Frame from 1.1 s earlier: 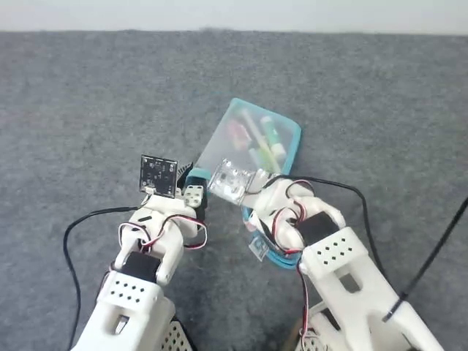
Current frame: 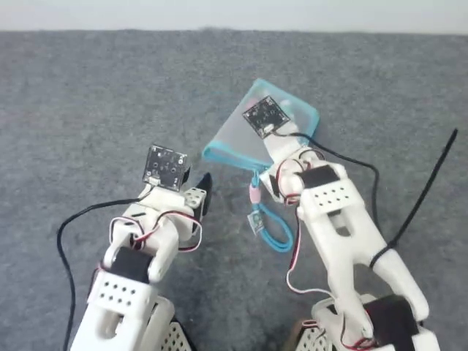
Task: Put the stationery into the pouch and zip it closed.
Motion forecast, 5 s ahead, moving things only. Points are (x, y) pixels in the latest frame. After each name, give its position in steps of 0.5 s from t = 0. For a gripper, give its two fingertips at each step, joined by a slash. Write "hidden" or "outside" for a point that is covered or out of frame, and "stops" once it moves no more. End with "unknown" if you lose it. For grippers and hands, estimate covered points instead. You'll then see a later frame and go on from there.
translucent zip pouch with blue trim: (264, 135) (265, 140) (265, 145) (259, 149) (255, 156) (260, 155) (270, 152) (276, 145) (282, 140) (289, 138) (302, 149)
left gripper: (190, 167)/(208, 173) (206, 176)/(228, 184) (220, 185)/(246, 194) (226, 191)/(252, 200) (231, 192)/(250, 199) (221, 184)/(227, 187) (201, 176)/(207, 179) (194, 174)/(200, 176) (197, 175)/(208, 178) (200, 175)/(217, 179) (195, 173)/(218, 177)
right gripper: (266, 159)/(272, 156) (265, 164)/(271, 161) (264, 168)/(270, 165) (262, 172)/(268, 169) (259, 183)/(265, 179) (267, 184)/(273, 180) (280, 181)/(286, 177) (289, 171)/(295, 167) (298, 164)/(304, 160) (303, 162)/(309, 159) (296, 177)/(305, 174)

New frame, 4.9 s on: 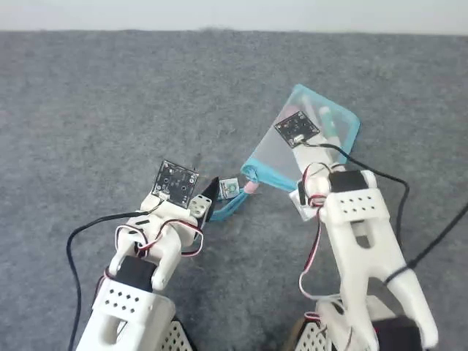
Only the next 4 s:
translucent zip pouch with blue trim: (301, 146) (307, 165) stops
left gripper: (195, 172)/(218, 176) (195, 175)/(218, 180) (181, 166)/(204, 170) (171, 161)/(197, 165) (162, 156)/(189, 160) (144, 174)/(165, 176) (126, 192)/(141, 191) (117, 206)/(127, 204) (145, 206)/(154, 205)
right gripper: (296, 173)/(303, 170) (298, 194)/(313, 186) (322, 200)/(344, 192) (327, 212)/(345, 206) (331, 224)/(347, 219) (345, 227)/(358, 224) (359, 230)/(370, 228) (370, 232)/(379, 232) (370, 232)/(379, 232)

